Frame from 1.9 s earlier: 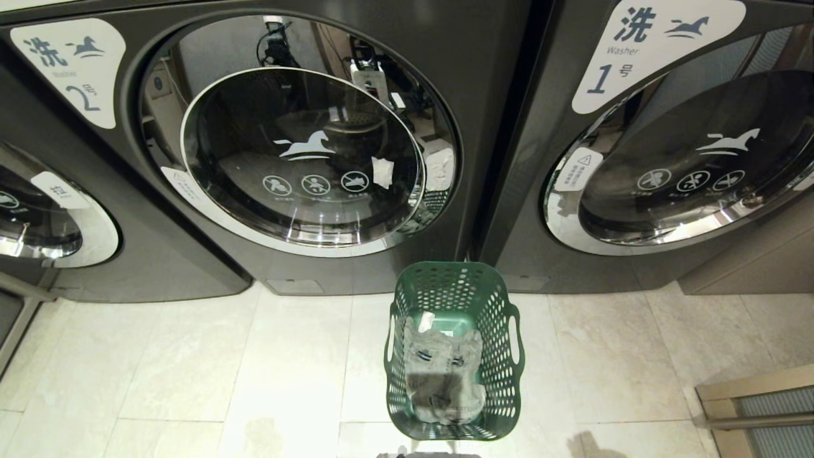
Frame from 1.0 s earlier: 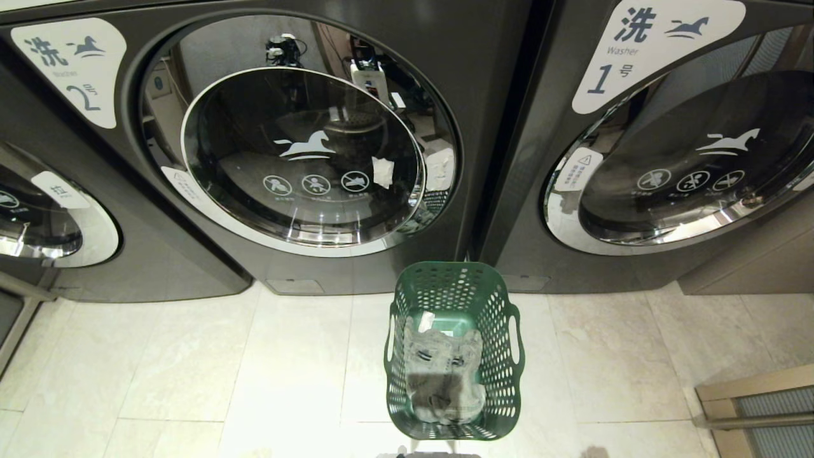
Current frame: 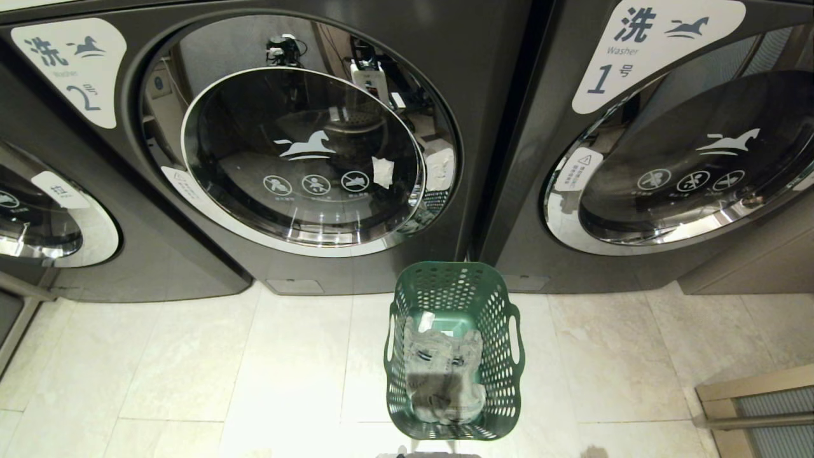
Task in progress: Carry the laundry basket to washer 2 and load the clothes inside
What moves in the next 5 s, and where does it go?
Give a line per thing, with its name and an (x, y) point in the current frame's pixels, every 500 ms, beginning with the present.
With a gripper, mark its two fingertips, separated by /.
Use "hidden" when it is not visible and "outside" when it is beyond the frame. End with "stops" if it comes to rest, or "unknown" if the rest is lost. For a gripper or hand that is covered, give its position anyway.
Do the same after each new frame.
round glass washer door with chrome rim: (300, 137) (300, 137) (300, 137) (300, 137) (296, 132) (287, 117) (277, 108) (271, 107) (228, 107) (171, 108) (123, 109)

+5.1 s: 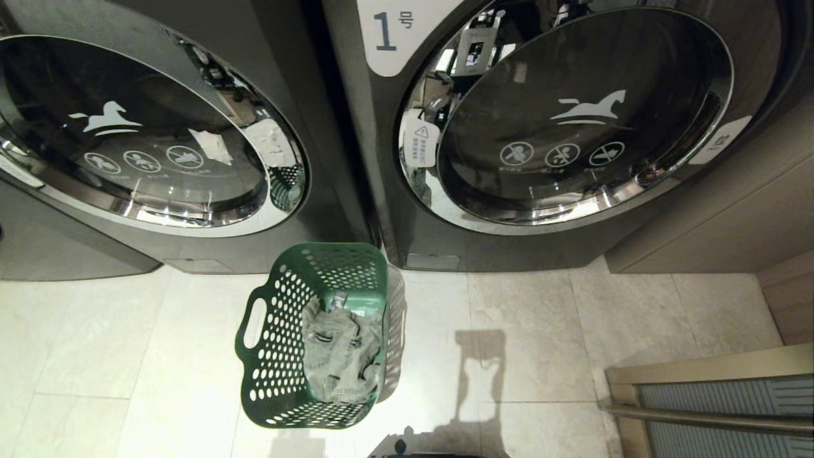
robot's left gripper: outside outside outside outside (141, 291)/(144, 291) (172, 242)/(174, 241) (184, 229)/(186, 229) (203, 199)/(204, 199) (211, 173)/(215, 174) (225, 150)/(249, 159) (225, 146)/(259, 165)

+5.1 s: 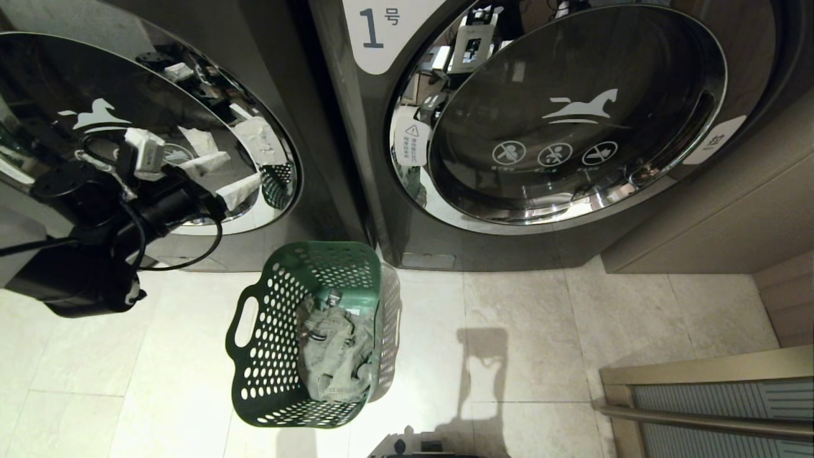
robot's left gripper: (226, 146)/(260, 166) (228, 141)/(263, 162) (243, 137)/(276, 158) (252, 138)/(284, 159) (257, 135)/(288, 156) (260, 136)/(290, 157) (271, 132)/(300, 152) (275, 136)/(303, 156) (279, 144)/(303, 167) (291, 154)/(312, 179) (301, 157)/(321, 183)

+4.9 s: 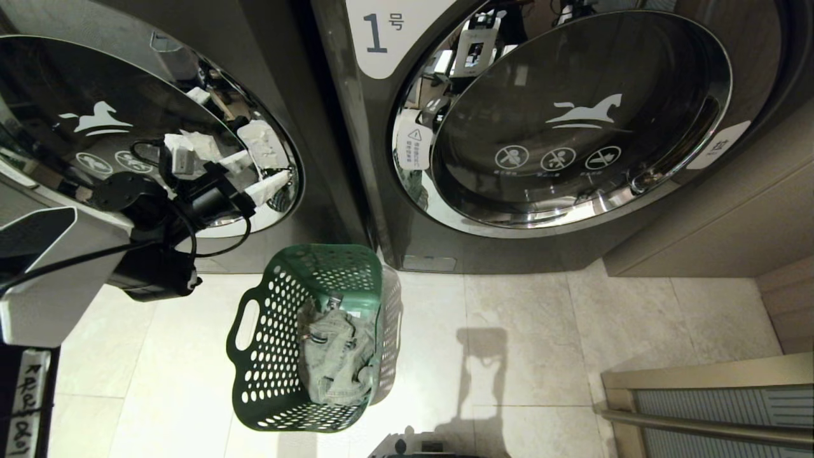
round glass washer door with chrome rim: (111, 112) (109, 115) (108, 116) (107, 117) (107, 118) (106, 120) (104, 123) (103, 128) (103, 134) (102, 136) (98, 140)
robot's left gripper: (300, 157)/(320, 182) (304, 160)/(323, 187) (305, 159)/(323, 187) (306, 161)/(323, 191) (306, 162)/(323, 192) (305, 166)/(322, 195) (304, 172)/(321, 202) (304, 177)/(320, 206) (303, 183)/(319, 213) (300, 186)/(317, 216) (276, 179)/(296, 205)

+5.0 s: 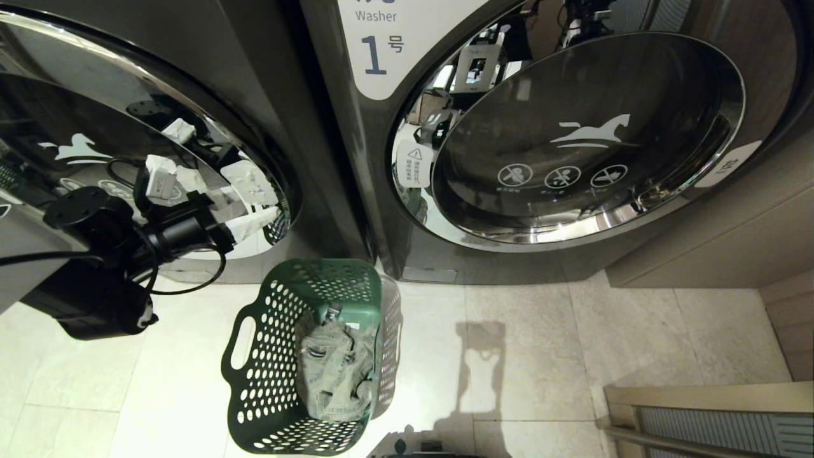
round glass washer door with chrome rim: (98, 140) (96, 142) (95, 143) (91, 150) (86, 160) (77, 179) (66, 214) (51, 263) (30, 304) (13, 320) (5, 331)
robot's left gripper: (276, 179)/(296, 205) (238, 183)/(260, 207) (233, 186)/(255, 210) (196, 179)/(222, 203) (161, 184)/(193, 209) (137, 193)/(172, 216) outside outside outside outside outside/(20, 310)

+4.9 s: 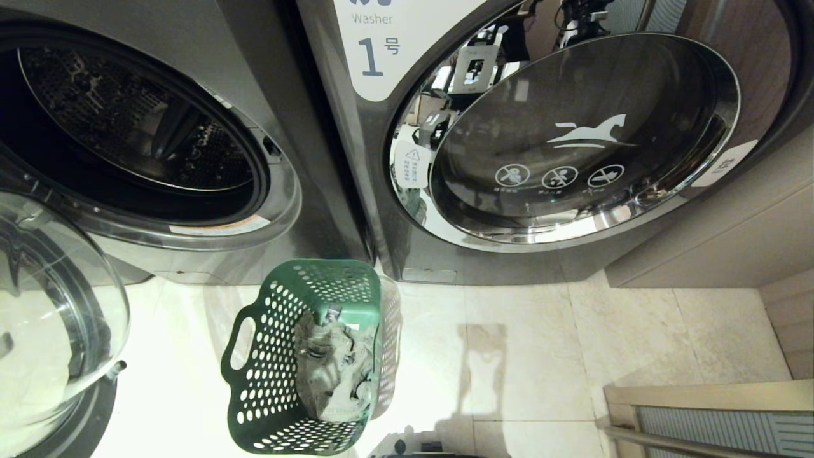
robot's left gripper: outside/(9, 319) (39, 266)/(92, 272) (73, 375)/(76, 376) outside outside outside outside outside outside stops

